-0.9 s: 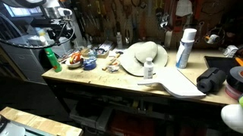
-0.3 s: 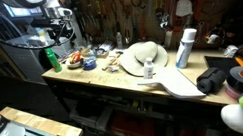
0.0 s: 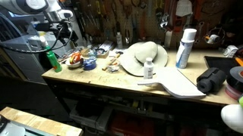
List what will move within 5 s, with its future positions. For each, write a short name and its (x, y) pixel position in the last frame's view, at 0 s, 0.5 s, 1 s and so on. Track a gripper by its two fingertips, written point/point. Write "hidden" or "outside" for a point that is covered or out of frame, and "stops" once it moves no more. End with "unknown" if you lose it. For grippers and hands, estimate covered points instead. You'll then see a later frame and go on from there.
pen with black cap: (89, 63) (89, 63) (89, 63) (89, 63) (89, 63) (89, 63) (89, 63) (89, 64) (92, 65) (95, 71) (95, 71)
gripper: (77, 46)/(66, 46) (79, 56)/(73, 55) (78, 58)/(73, 55) (81, 60)/(77, 56) (82, 62)/(80, 59) (85, 63)/(83, 59) (84, 63)/(83, 60) (86, 63)/(84, 59) (83, 63)/(82, 59) stops

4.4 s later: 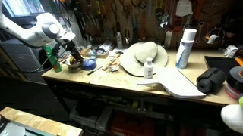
small clear jar with black lid: (87, 62) (86, 61) (86, 61) (85, 60) (83, 50) (80, 51) (79, 58) (84, 65) (90, 70) (95, 69) (96, 69)
gripper: (82, 62)/(82, 59) (83, 63)/(82, 60) (83, 63)/(82, 61) (80, 62)/(79, 59) (79, 50)/(77, 47) (74, 48)/(71, 45) (74, 55)/(72, 52) (78, 65)/(76, 62) (86, 67)/(85, 64) (91, 66)/(90, 62) (93, 65)/(92, 61)

